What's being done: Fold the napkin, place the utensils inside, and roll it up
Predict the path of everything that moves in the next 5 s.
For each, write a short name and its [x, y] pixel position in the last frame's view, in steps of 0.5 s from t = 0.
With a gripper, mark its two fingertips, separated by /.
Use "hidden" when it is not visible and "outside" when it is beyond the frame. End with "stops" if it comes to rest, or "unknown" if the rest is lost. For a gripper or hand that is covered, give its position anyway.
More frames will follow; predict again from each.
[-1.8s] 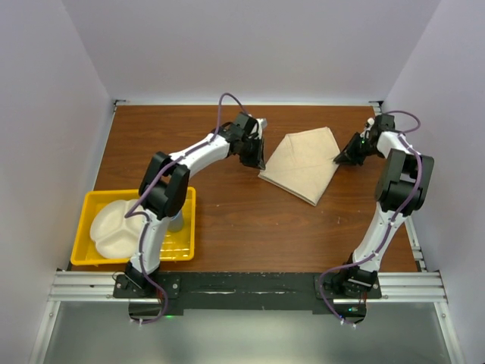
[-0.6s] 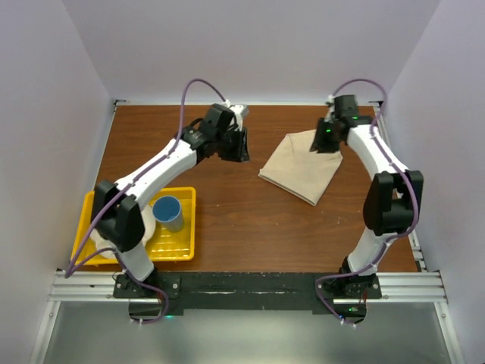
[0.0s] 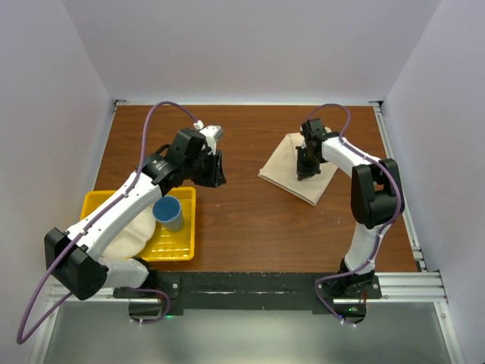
beige cloth napkin: [303, 165] [300, 167] [298, 171] [296, 174] [296, 174] [296, 174] [296, 175] [295, 178] [290, 183] [286, 185] [286, 186]
robot's left gripper: [219, 180]/[225, 181] [217, 182]/[223, 183] [218, 182]/[226, 183] [225, 180]/[233, 181] [223, 179]/[232, 180] [222, 179]/[230, 179] [221, 180]/[230, 180] [219, 182]/[229, 182] [230, 193]/[239, 189] [232, 191]/[241, 186] [224, 185]/[233, 181]
robot's right gripper: [299, 179]/[299, 179] [291, 186]/[291, 186] [282, 182]/[294, 180] [279, 204]/[289, 191] [277, 208]/[284, 198] [279, 205]/[285, 196] [280, 202]/[285, 195] [280, 201]/[281, 199] [264, 206]/[266, 205] [258, 210]/[265, 206] [257, 216]/[267, 209]

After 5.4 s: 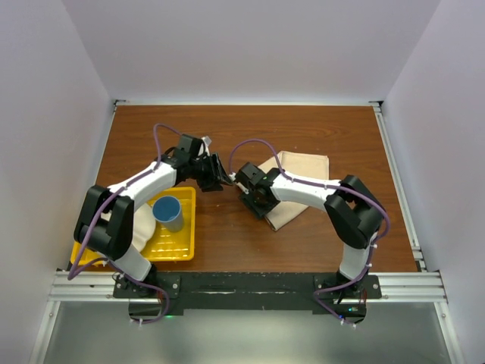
robot's right gripper: [260, 216]/[269, 209] [260, 215]/[267, 211] [267, 233]/[267, 233] [268, 232]/[268, 232] [271, 224]/[271, 224] [248, 214]/[259, 206] [254, 207]/[265, 197] [262, 213]/[271, 204] [262, 211]/[267, 207] [256, 210]/[264, 203] [258, 212]/[263, 208]

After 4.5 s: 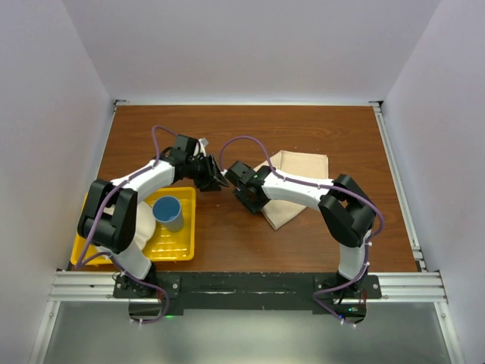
robot's left gripper: [221, 188]/[228, 185] [219, 187]/[225, 183] [219, 187]/[225, 183] [219, 187]/[225, 183] [219, 187]/[225, 183] [219, 187]/[226, 183] [226, 190]/[234, 184] [233, 188]/[242, 179] [238, 193]/[247, 183] [242, 195]/[251, 185] [247, 199]/[256, 188]

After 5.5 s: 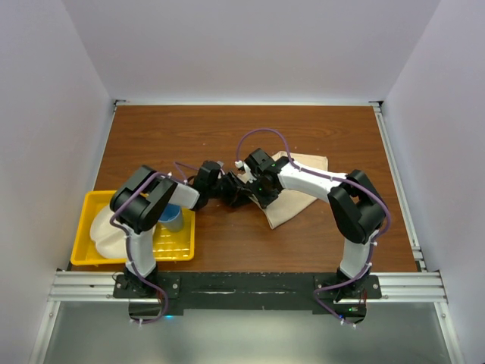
beige cloth napkin: [285, 186] [285, 186] [285, 186] [283, 187] [275, 189] [274, 189] [274, 189] [274, 189] [272, 190] [270, 188] [268, 187]
robot's left gripper: [252, 199]/[256, 192] [254, 196]/[254, 195] [254, 196]/[254, 196] [251, 197]/[253, 193] [239, 195]/[248, 186] [233, 194]/[245, 185] [238, 196]/[246, 189] [240, 195]/[240, 195] [241, 197]/[241, 197] [238, 197]/[238, 197] [222, 177]/[231, 172]
robot's right gripper: [263, 206]/[263, 206] [261, 207]/[263, 205] [257, 211]/[264, 205] [260, 206]/[260, 206] [246, 206]/[246, 206] [245, 206]/[245, 206] [245, 206]/[245, 206] [240, 209]/[247, 205] [239, 213]/[248, 205] [244, 206]/[244, 206] [245, 204]/[245, 204]

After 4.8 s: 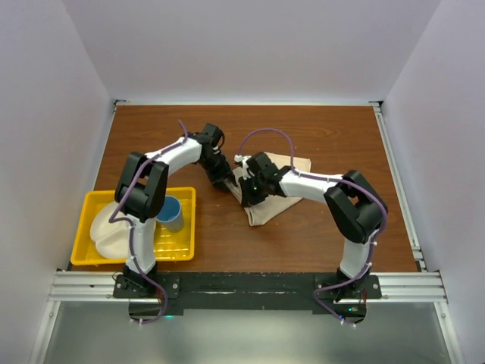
beige cloth napkin: [269, 186] [267, 187] [270, 187] [277, 186] [284, 184] stops
robot's left gripper: [230, 190]/[237, 186] [225, 168]/[229, 167] [241, 190]/[241, 190] [248, 181]/[248, 181] [260, 182]/[260, 182] stops
robot's right gripper: [244, 205]/[244, 205] [245, 204]/[245, 204] [247, 203]/[247, 203] [255, 202]/[255, 202] [257, 197]/[257, 197] [258, 197]/[258, 197] [260, 190]/[265, 194] [263, 204]/[276, 201] [269, 208]/[276, 205] [275, 210]/[275, 210] [268, 199]/[277, 195]

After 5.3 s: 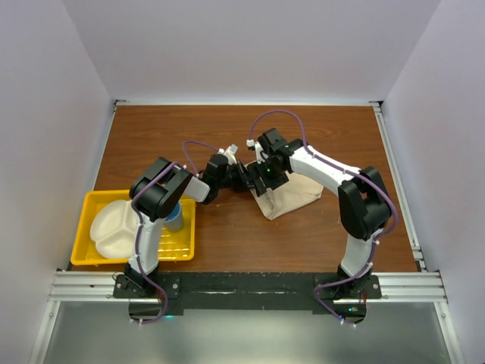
robot's left gripper: [261, 184]/[261, 184] [261, 184]/[261, 184] [252, 180]/[257, 178] [236, 195]/[247, 189] [246, 192]/[254, 183] [247, 192]/[255, 184] [244, 194]/[252, 186] [251, 190]/[253, 189] [236, 193]/[249, 188] [245, 181]/[246, 181] [259, 185]/[259, 185]
robot's right gripper: [259, 195]/[272, 189] [260, 197]/[266, 194] [260, 197]/[260, 197] stops

